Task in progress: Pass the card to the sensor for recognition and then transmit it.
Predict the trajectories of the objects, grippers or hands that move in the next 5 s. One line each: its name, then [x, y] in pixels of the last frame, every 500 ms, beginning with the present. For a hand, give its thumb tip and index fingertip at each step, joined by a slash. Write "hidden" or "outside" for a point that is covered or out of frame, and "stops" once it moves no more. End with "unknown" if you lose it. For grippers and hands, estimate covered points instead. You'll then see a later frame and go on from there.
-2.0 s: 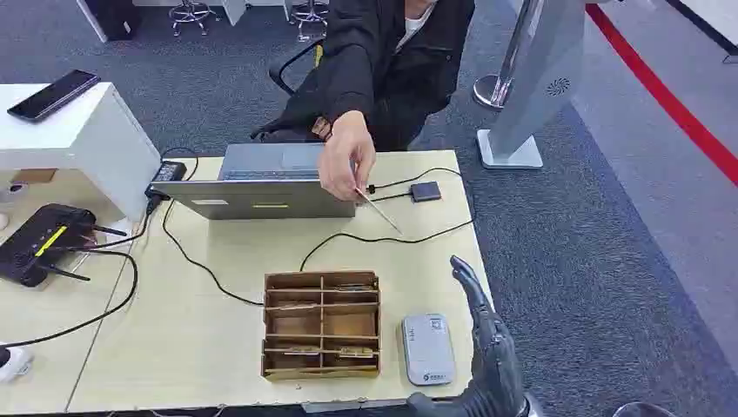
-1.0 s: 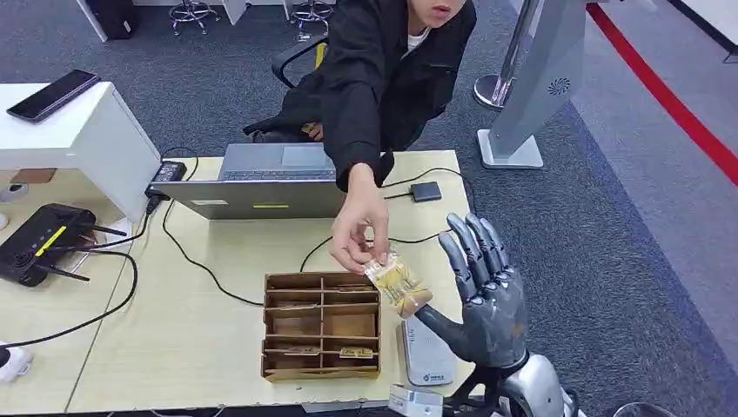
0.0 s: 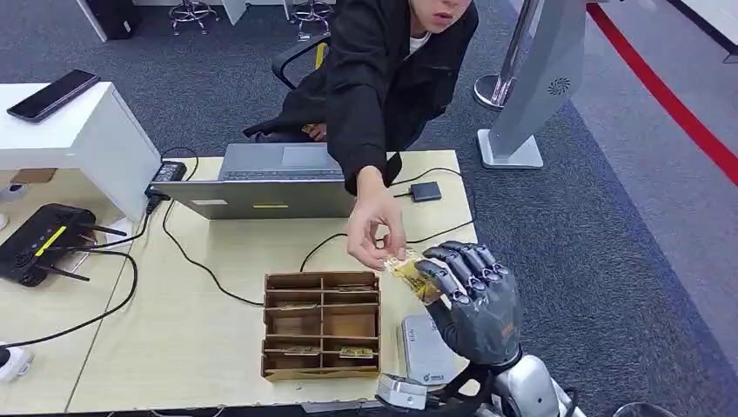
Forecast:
yellow picture card: [414, 276] [415, 270] [417, 272] [419, 282] [423, 295] [427, 308] [429, 319] [429, 324] [431, 330] stops
robot hand: [424, 295]/[417, 265] [423, 279]/[421, 267] [424, 279]/[422, 268] [424, 288]/[425, 276] [426, 301]/[432, 287] [429, 314]/[439, 298] [430, 325]/[441, 307] [430, 330]/[442, 311] [431, 336]/[443, 315] stops
human hand on the left: [401, 255]/[387, 262] [418, 176]/[405, 190] [400, 54]/[410, 59] [364, 27]/[374, 32] [356, 27]/[369, 28] [348, 28]/[364, 25] [302, 55]/[312, 49] [304, 66]/[312, 79] [315, 104]/[306, 121] [313, 110]/[296, 125] [310, 115]/[291, 127]
human hand on the right: [311, 126]/[302, 131] [312, 122]/[302, 128] [316, 114]/[304, 123] [317, 107]/[306, 116] [313, 99]/[302, 107] [308, 90]/[297, 97] [308, 90]/[298, 97] [305, 97]/[295, 109] [305, 108]/[295, 122] [303, 114]/[294, 125] [302, 117]/[292, 126]

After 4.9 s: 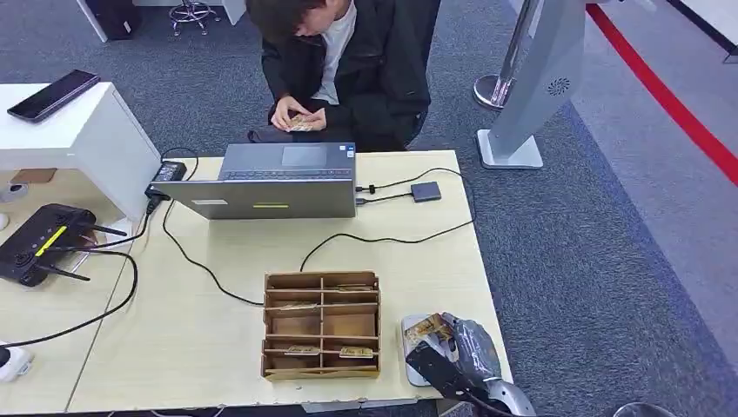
yellow picture card: [432, 331] [432, 332] [432, 333] [433, 333] [435, 328] [437, 312] [430, 305] [421, 282] [379, 238] [362, 225] [342, 193]
robot hand: [432, 338]/[444, 316] [432, 338]/[444, 316] [432, 338]/[444, 317] [433, 338]/[444, 318] [436, 333]/[447, 314] [441, 319]/[451, 302] [437, 312]/[439, 297] [429, 288]/[428, 274] [387, 244]/[386, 228] [369, 233]/[371, 213] [348, 246]/[358, 204]
human hand on the left: [310, 114]/[291, 127] [309, 116]/[291, 128] [313, 111]/[301, 125] [317, 81]/[314, 94] [323, 24]/[327, 28] [329, 14]/[330, 8] [340, 43]/[351, 48] [363, 167]/[362, 180] [370, 192]/[364, 213] [357, 201]/[347, 218] [341, 178]/[330, 193]

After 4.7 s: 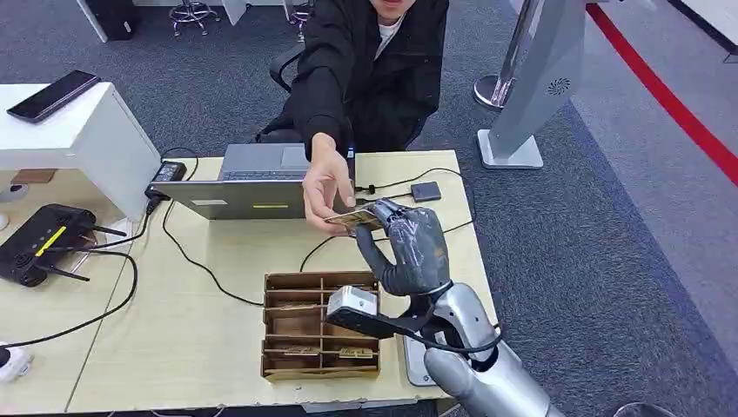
yellow picture card: [355, 220] [334, 175] [312, 130] [305, 113] [306, 116] [306, 118] stops
robot hand: [361, 228]/[364, 207] [339, 257]/[354, 201] [318, 287]/[344, 195] [316, 305]/[340, 198] [323, 323]/[344, 217] [330, 333]/[345, 235] [339, 333]/[344, 249] [346, 331]/[341, 260] [345, 327]/[337, 259] stops
human hand on the left: [352, 204]/[340, 220] [334, 161]/[323, 175] [317, 117]/[306, 130] [313, 102]/[299, 117] [313, 106]/[298, 122] [313, 107]/[299, 122] [313, 106]/[301, 121] [313, 105]/[301, 119] [312, 105]/[296, 119] [312, 109]/[298, 122] [314, 111]/[301, 124]

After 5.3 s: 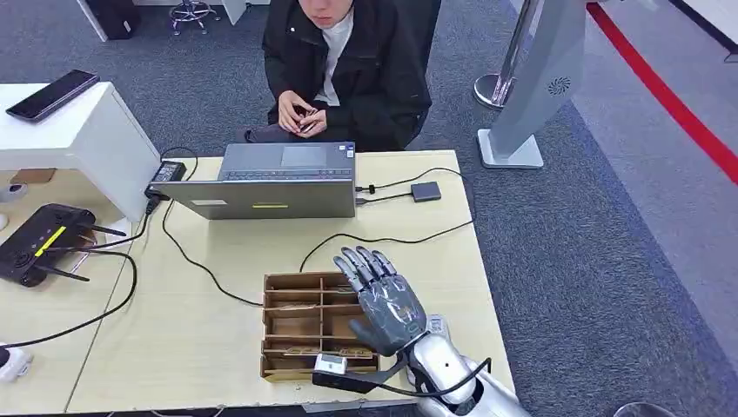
yellow and green picture card: [352, 290] [352, 290] [352, 290] [351, 291] [349, 294] [343, 296] [337, 286] [336, 287] [352, 270] [362, 229] [344, 219]
robot hand: [351, 323]/[334, 259] [350, 317]/[337, 267] [349, 313]/[339, 276] [348, 309]/[339, 287] [348, 306]/[342, 290] [348, 300]/[346, 291] [346, 300]/[345, 287] [352, 312]/[349, 299] [370, 301]/[368, 288] [377, 252]/[375, 242] [356, 237]/[354, 223]
human hand on the left: [315, 111]/[302, 123] [313, 111]/[303, 122] [312, 111]/[305, 121] [312, 112]/[306, 120] [310, 110]/[304, 119] [299, 85]/[294, 96] [287, 23]/[283, 16] [290, 8]/[286, 0] [294, 35]/[300, 49] [281, 170]/[328, 176] [284, 202]/[333, 210]
human hand on the right: [303, 120]/[297, 134] [303, 121]/[297, 134] [303, 122]/[296, 135] [304, 121]/[295, 135] [307, 118]/[294, 135] [310, 113]/[295, 133] [310, 113]/[294, 133] [311, 113]/[294, 132] [311, 115]/[296, 134] [323, 118]/[307, 132] outside

